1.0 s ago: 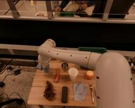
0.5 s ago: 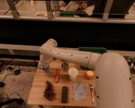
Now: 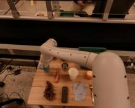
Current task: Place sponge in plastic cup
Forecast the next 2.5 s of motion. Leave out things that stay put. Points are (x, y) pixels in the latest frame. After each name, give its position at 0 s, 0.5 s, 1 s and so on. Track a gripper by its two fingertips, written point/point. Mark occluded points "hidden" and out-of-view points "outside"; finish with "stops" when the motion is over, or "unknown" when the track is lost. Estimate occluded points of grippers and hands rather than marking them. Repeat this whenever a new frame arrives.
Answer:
robot's right gripper: (43, 65)/(43, 65) (43, 65)/(42, 65) (45, 67)/(40, 64) (48, 69)/(37, 61) stops

